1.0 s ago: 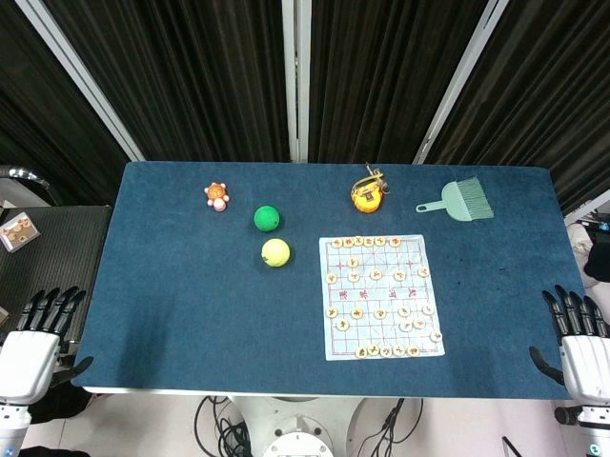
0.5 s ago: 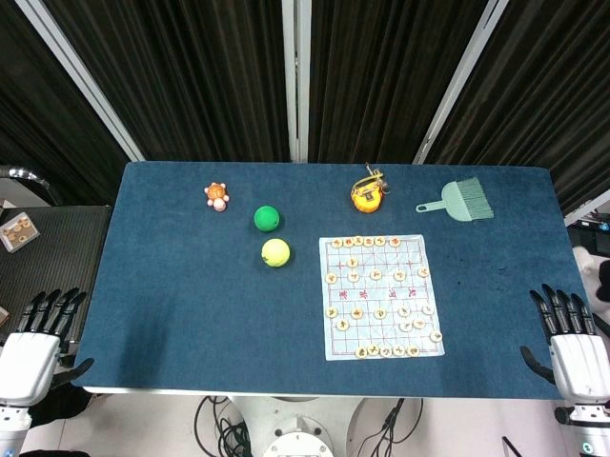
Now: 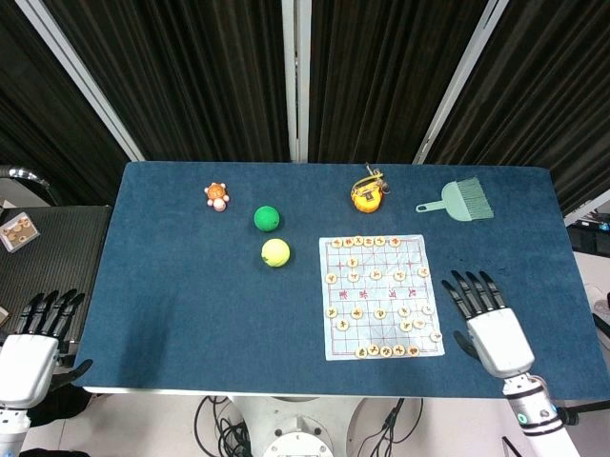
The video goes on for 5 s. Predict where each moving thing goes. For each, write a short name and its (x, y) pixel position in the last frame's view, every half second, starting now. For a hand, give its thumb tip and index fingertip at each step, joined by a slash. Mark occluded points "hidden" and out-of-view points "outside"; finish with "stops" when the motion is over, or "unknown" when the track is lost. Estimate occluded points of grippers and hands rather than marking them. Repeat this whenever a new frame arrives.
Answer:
left robot hand: (91, 361)/(84, 294) (84, 366)/(73, 299) (78, 366)/(65, 299) (74, 368)/(57, 300) (73, 368)/(55, 300) (73, 368)/(54, 299) (71, 368)/(50, 300) (64, 367)/(45, 300) (59, 365)/(40, 298) (59, 361)/(39, 294) (63, 358)/(43, 292)
right robot hand: (455, 331)/(442, 281) (359, 322)/(344, 305) (341, 313)/(336, 289) (332, 313)/(326, 289) (335, 312)/(328, 287) (335, 309)/(327, 282) (336, 292)/(331, 264) (336, 249)/(333, 221) (329, 228)/(328, 203) (326, 224)/(326, 200) (338, 227)/(334, 201)

